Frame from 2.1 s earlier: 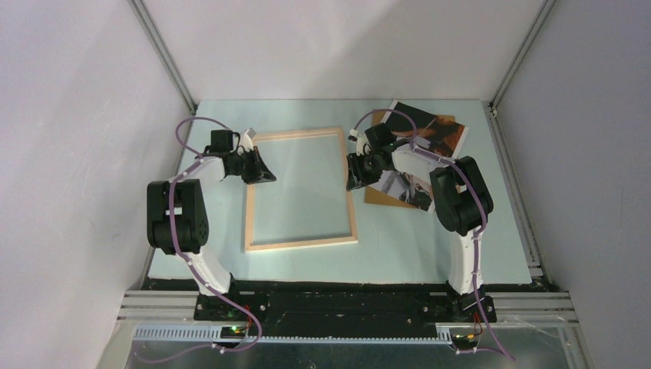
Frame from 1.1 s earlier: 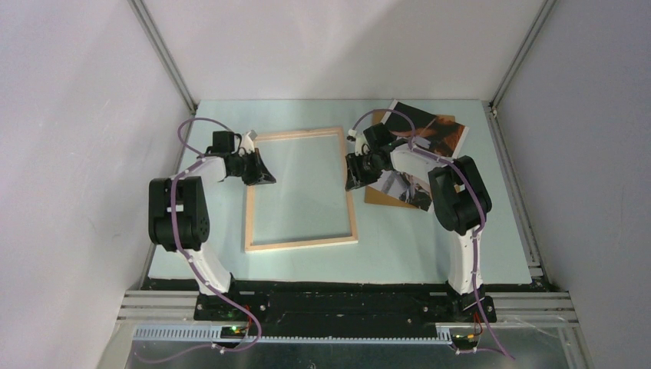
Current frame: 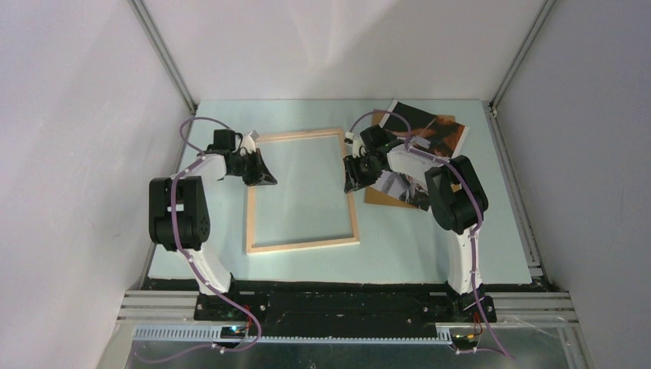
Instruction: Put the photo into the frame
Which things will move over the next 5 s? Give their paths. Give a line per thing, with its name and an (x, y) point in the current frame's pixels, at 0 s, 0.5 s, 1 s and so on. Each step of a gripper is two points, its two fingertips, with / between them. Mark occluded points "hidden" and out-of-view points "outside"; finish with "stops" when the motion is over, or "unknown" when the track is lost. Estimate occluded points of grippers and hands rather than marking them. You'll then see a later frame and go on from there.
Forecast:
robot's right gripper: (346, 191)/(353, 189) (346, 191)/(353, 189) (346, 190)/(353, 188) (346, 188)/(353, 187) (348, 188)/(353, 187) (351, 188)/(356, 186) (347, 190)/(360, 185) (346, 182)/(361, 175) (321, 173)/(333, 164) (305, 188)/(316, 178) (304, 189)/(315, 179)

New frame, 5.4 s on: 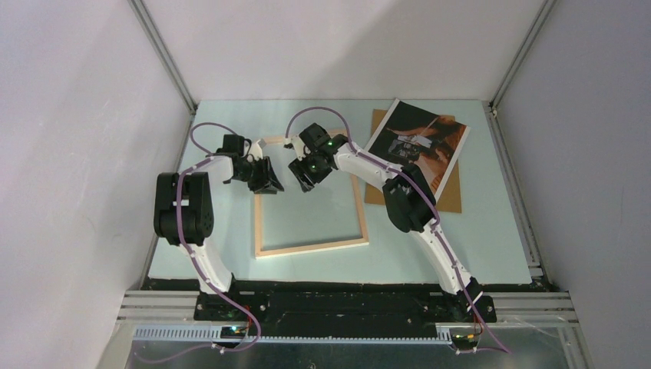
robot's left gripper: (277, 192)/(284, 189) (276, 193)/(285, 190) (271, 194)/(288, 188) (264, 191)/(284, 186) (253, 188)/(274, 184) (246, 188)/(269, 185) (249, 190)/(270, 186) (251, 194)/(272, 190) (252, 196)/(273, 192) (247, 189)/(269, 185) (238, 183)/(263, 178)
robot's right gripper: (304, 191)/(315, 181) (305, 191)/(316, 181) (306, 191)/(317, 181) (307, 191)/(318, 181) (307, 192)/(318, 182) (309, 192)/(323, 179) (337, 187)/(353, 175) (353, 206)/(367, 196) (348, 215)/(361, 206) (340, 223)/(352, 213) (357, 194)/(375, 182)

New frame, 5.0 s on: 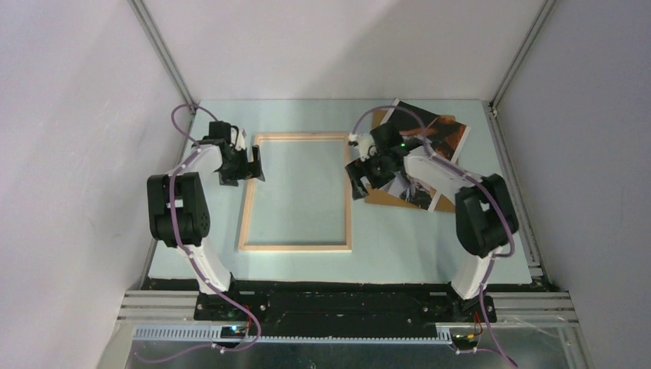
robot's left gripper: (238, 184)/(263, 179) (256, 149)/(281, 148) (316, 126)/(339, 131) (343, 128)/(365, 133) (358, 146)/(378, 147) (359, 154)/(378, 153) (360, 160)/(381, 159) (361, 163)/(378, 159) (364, 165)/(377, 160) (370, 165)/(378, 161) (378, 168)/(379, 168)
robot's right gripper: (354, 198)/(372, 186) (394, 173)/(417, 166) (420, 167)/(445, 167) (419, 177)/(443, 179) (422, 184)/(444, 186) (426, 188)/(448, 188) (429, 191)/(450, 190) stops

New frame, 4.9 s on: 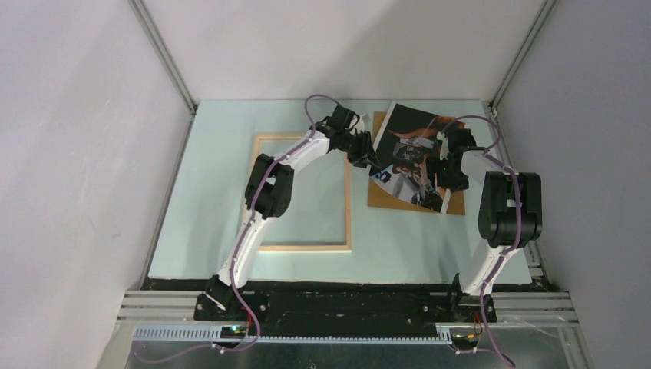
printed photo: (415, 157) (413, 156) (399, 148) (373, 126) (364, 127) (380, 151) (392, 161) (399, 165) (400, 171) (401, 178) (400, 179)
robot's left gripper: (377, 168)/(380, 166) (375, 172)/(375, 172) (367, 157)/(367, 157) (347, 131)/(347, 131) (362, 138)/(362, 138) (388, 180)/(388, 180) (402, 184)/(402, 184) (405, 196)/(405, 196) (414, 209)/(415, 210) (406, 207)/(426, 223) (387, 192)/(407, 210)
robot's right gripper: (429, 192)/(450, 191) (427, 193)/(449, 193) (422, 175)/(446, 177) (408, 141)/(428, 145) (408, 140)/(419, 150) (428, 144)/(433, 159) (435, 159)/(441, 174) (433, 168)/(441, 185) (429, 175)/(435, 190) (432, 183)/(433, 187) (437, 183)/(437, 183)

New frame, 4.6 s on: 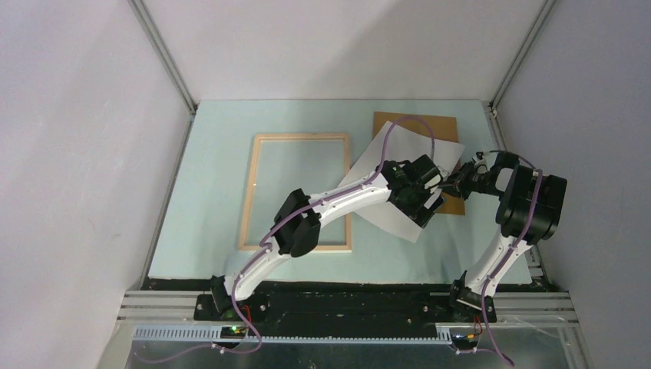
printed photo: (401, 179) (400, 179) (388, 180) (367, 183) (351, 183) (338, 185) (322, 186) (305, 187) stops
robot's left gripper: (403, 208)/(424, 225) (373, 177)/(395, 192) (333, 155)/(356, 162) (309, 165)/(331, 167) (295, 156)/(319, 159) (287, 157)/(312, 160) (285, 157)/(309, 159) (281, 157)/(306, 159) (276, 157)/(301, 159) stops
robot's right gripper: (434, 184)/(435, 185) (437, 178)/(437, 178) (430, 169)/(430, 169) (400, 172)/(400, 172) (384, 169)/(384, 169) (369, 174)/(369, 174) (356, 170)/(356, 170) (340, 173)/(340, 173) (334, 170)/(334, 170) (342, 181)/(342, 181) (340, 177)/(340, 177)

